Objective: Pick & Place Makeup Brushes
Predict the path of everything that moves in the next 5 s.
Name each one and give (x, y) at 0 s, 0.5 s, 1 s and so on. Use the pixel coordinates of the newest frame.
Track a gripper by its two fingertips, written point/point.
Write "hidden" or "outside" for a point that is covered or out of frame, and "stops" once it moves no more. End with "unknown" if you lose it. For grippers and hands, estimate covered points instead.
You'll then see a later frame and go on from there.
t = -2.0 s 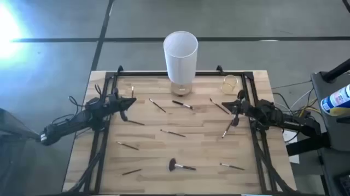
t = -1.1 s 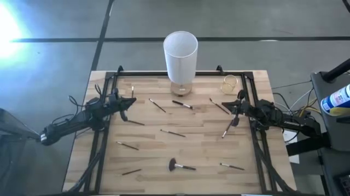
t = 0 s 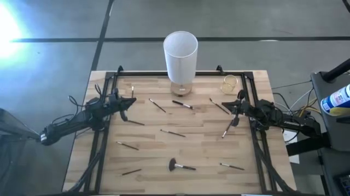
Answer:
slim black makeup brush: (219, 106) (219, 106) (219, 106) (219, 106) (219, 106) (219, 106) (219, 106) (219, 106) (221, 90) hidden hidden
robot's right gripper: (222, 104)/(222, 103) (226, 99)/(226, 99) (221, 96)/(221, 96) (214, 97)/(214, 97) (208, 99)/(210, 97) (210, 99)/(213, 97) (209, 100)/(211, 99) (210, 100)/(210, 100) (214, 79)/(214, 79) (228, 59)/(228, 59) (233, 68)/(233, 68)

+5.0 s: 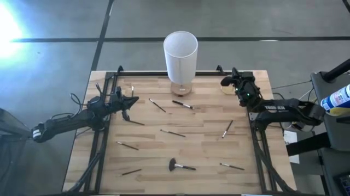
slim black makeup brush: (132, 96) (132, 96) (132, 96) (132, 96) (132, 96) (132, 96) (132, 95) (132, 94) (132, 94) (134, 94) (140, 96)
robot's left gripper: (140, 99)/(140, 99) (139, 96)/(139, 96) (138, 94)/(138, 94) (141, 98)/(141, 98) (137, 97)/(138, 97) (132, 86)/(135, 86) (133, 85)/(136, 85) (132, 84)/(134, 84) (133, 85)/(136, 86) (136, 87)/(136, 87) (145, 84)/(145, 84)
robot's right gripper: (233, 68)/(233, 68) (230, 70)/(230, 70) (227, 70)/(229, 70) (220, 74)/(220, 74) (212, 85)/(212, 85) (209, 91)/(209, 91) stops

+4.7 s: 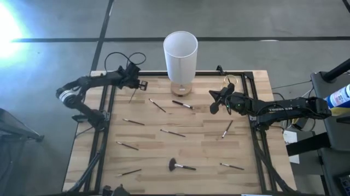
slim black makeup brush: (134, 94) (144, 97) (148, 96) (148, 96) (145, 95) (153, 96) (163, 97) (173, 100) (180, 102) (188, 98) (224, 77)
robot's left gripper: (139, 85)/(139, 85) (151, 86)/(151, 86) (146, 98)/(147, 99) (139, 100)/(142, 101) (139, 104)/(139, 105) (144, 107)/(144, 107) (158, 107)/(158, 107) (169, 108)/(169, 108) (174, 109)/(174, 109) (171, 105)/(171, 107) (166, 105)/(166, 107)
robot's right gripper: (209, 91)/(209, 91) (206, 95)/(206, 95) (203, 96)/(203, 96) (203, 96)/(203, 96) (203, 96)/(203, 96) (203, 96)/(203, 96) (196, 100)/(196, 99) (183, 100)/(183, 95) (182, 97)/(182, 94) (186, 94)/(186, 94) (224, 72)/(224, 71)

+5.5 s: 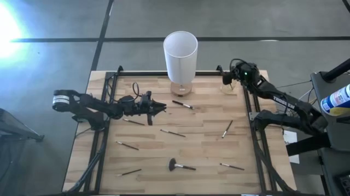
long thin makeup brush: (173, 133) (173, 133) (173, 133) (173, 133) (173, 133) (172, 133) (176, 126) (182, 122) stops
robot's left gripper: (166, 105)/(166, 107) (166, 105)/(166, 107) (165, 106)/(166, 108) (164, 111)/(164, 111) (162, 128)/(163, 130) (161, 130)/(162, 133) (165, 129)/(165, 129) (171, 125)/(171, 125) stops
robot's right gripper: (231, 68)/(231, 68) (227, 74)/(227, 74) (226, 74)/(229, 73) (217, 81)/(217, 81) (215, 86)/(215, 86) (213, 89)/(213, 89) (207, 101)/(207, 101) (193, 116)/(193, 113) (184, 122)/(184, 118) (181, 123)/(181, 120) (181, 122)/(181, 121)

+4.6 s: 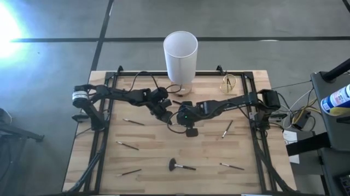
long thin makeup brush: (183, 121) (183, 121) (203, 98) (224, 75) (228, 74) (230, 76) (230, 80) stops
small black makeup brush: (133, 122) (133, 122) (133, 122) (133, 122) (133, 122) (133, 122) (133, 122) (133, 122) (133, 122) (135, 122) (150, 123)
robot's left gripper: (172, 124)/(172, 124) (171, 124)/(172, 124) (170, 110)/(171, 110) (164, 102)/(164, 102) (164, 102)/(164, 102) (164, 103)/(164, 103) (164, 105)/(164, 105) (162, 112)/(162, 112) (138, 122)/(139, 123) (139, 122)/(140, 124) (154, 122)/(154, 122)
robot's right gripper: (181, 122)/(181, 121) (182, 122)/(182, 122) (193, 109)/(193, 109) (223, 74)/(223, 74) (231, 71)/(231, 71) (229, 74)/(230, 74) (227, 76)/(227, 76) (217, 88)/(217, 88) (215, 91)/(215, 91) stops

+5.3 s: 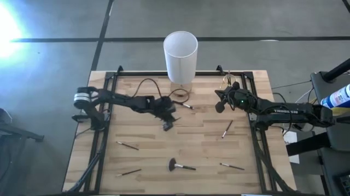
small black makeup brush: (170, 122) (185, 128) (185, 134) (185, 137) (185, 138) (184, 137) (187, 135) (188, 134) (188, 134) hidden hidden
robot's left gripper: (175, 121)/(175, 121) (189, 123)/(189, 123) (174, 124)/(175, 126) (172, 135)/(172, 137) (173, 137)/(173, 138) (174, 134)/(174, 134) (177, 130)/(177, 130) (178, 130)/(178, 130) (178, 130)/(178, 130) (177, 121)/(177, 123) (166, 115)/(166, 116)
robot's right gripper: (215, 91)/(215, 91) (215, 91)/(215, 91) (214, 94)/(214, 94) (213, 94)/(213, 94) (213, 96)/(213, 96) (205, 113)/(205, 111) (191, 129)/(192, 124) (182, 134)/(183, 129) (181, 133)/(181, 132) (192, 118)/(192, 118) (222, 73)/(222, 73)

